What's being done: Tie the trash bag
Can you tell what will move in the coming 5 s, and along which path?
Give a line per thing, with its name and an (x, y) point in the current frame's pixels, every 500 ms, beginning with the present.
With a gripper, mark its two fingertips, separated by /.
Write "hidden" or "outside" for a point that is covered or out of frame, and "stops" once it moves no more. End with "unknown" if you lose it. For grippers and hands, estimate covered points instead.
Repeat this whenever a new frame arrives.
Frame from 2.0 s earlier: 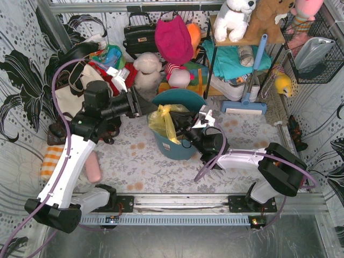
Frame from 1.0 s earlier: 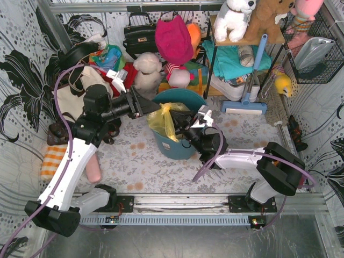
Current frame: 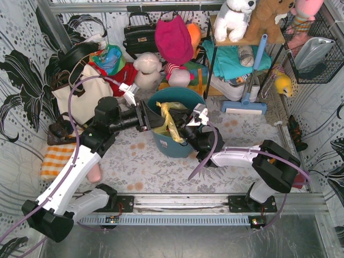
robot's left gripper: (164, 122)/(169, 122) (158, 111)/(164, 110) (152, 98)/(159, 97) (154, 100)/(160, 99) (155, 101)/(162, 101) (158, 103)/(161, 103) (155, 101)/(162, 101) (153, 100)/(160, 100) (153, 102)/(159, 101) (158, 101)/(158, 101) (156, 100)/(156, 100)
robot's right gripper: (158, 105)/(158, 105) (158, 105)/(158, 105) (158, 105)/(158, 105) (158, 105)/(158, 105) (158, 105)/(158, 105) (158, 105)/(158, 105) (158, 105)/(158, 105) (158, 105)/(158, 105) (156, 105)/(156, 105) (155, 106)/(155, 106) (165, 111)/(168, 107)

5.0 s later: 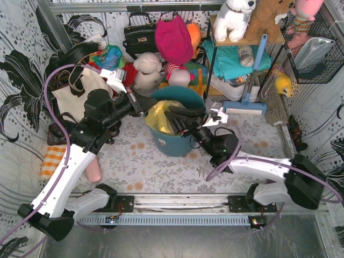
yellow trash bag: (166, 118) (167, 117) (167, 117) (169, 118) (171, 119) (172, 119) (172, 119) (173, 119) (174, 119) stops
robot's left gripper: (156, 100)/(156, 100) (156, 97)/(156, 97) (157, 97)/(157, 97) (162, 80)/(162, 80) (165, 80)/(165, 80) (158, 74)/(167, 74) (155, 87)/(165, 86) (164, 91)/(170, 90) (171, 94)/(171, 94) (178, 97)/(178, 97) (179, 98)/(179, 98)
robot's right gripper: (166, 111)/(169, 107) (166, 115)/(173, 113) (161, 128)/(161, 128) (167, 132)/(167, 132) (168, 147)/(168, 147) (165, 146)/(170, 144) (182, 137)/(190, 128) (183, 143)/(192, 126) (179, 149)/(186, 125) (168, 145)/(171, 127) (169, 134)/(169, 134)

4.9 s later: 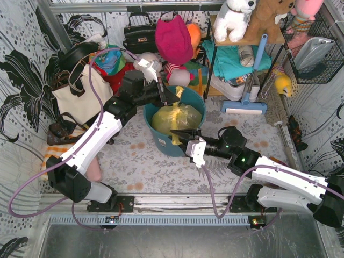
yellow trash bag: (176, 119) (176, 118) (174, 112) (174, 114) stops
robot's left gripper: (179, 98)/(179, 98) (179, 94)/(179, 94) (179, 76)/(179, 76) (172, 94)/(172, 94) (169, 80)/(169, 80) (169, 88)/(169, 88) (170, 86)/(170, 86) (173, 87)/(173, 87) stops
robot's right gripper: (168, 136)/(169, 132) (171, 127)/(171, 127) (172, 117)/(172, 117) (173, 139)/(173, 139) (172, 132)/(172, 132) (174, 142)/(174, 142) (171, 134)/(177, 133) (170, 139)/(174, 141) (177, 140)/(182, 143) (168, 141)/(175, 146) (167, 140)/(170, 143)

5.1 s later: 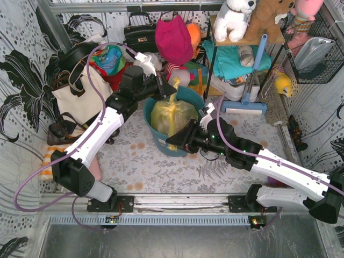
robot's left gripper: (175, 88)/(175, 88) (175, 88)/(175, 88) (175, 88)/(175, 88) (175, 85)/(175, 85) (173, 82)/(173, 82) (173, 77)/(173, 77) (173, 84)/(173, 84) (172, 76)/(172, 76) (174, 84)/(174, 84) (173, 85)/(175, 85) (159, 67)/(170, 67)
robot's right gripper: (167, 140)/(170, 143) (166, 140)/(168, 142) (167, 140)/(167, 140) (165, 140)/(165, 140) (168, 140)/(168, 140) (168, 130)/(168, 130) (168, 142)/(168, 142) (169, 136)/(169, 136) (169, 146)/(169, 146) (169, 152)/(169, 152) (168, 135)/(176, 135)

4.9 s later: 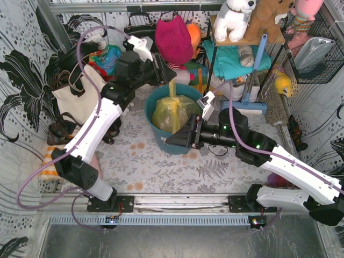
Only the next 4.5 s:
robot's left gripper: (164, 72)/(174, 72) (133, 76)/(149, 74) (114, 114)/(133, 108) (103, 127)/(120, 119) (107, 125)/(124, 119) (110, 123)/(127, 120) stops
robot's right gripper: (167, 141)/(173, 141) (187, 108)/(203, 107) (234, 101)/(256, 105) (244, 132)/(262, 137) (243, 126)/(261, 130) (240, 123)/(258, 125) stops

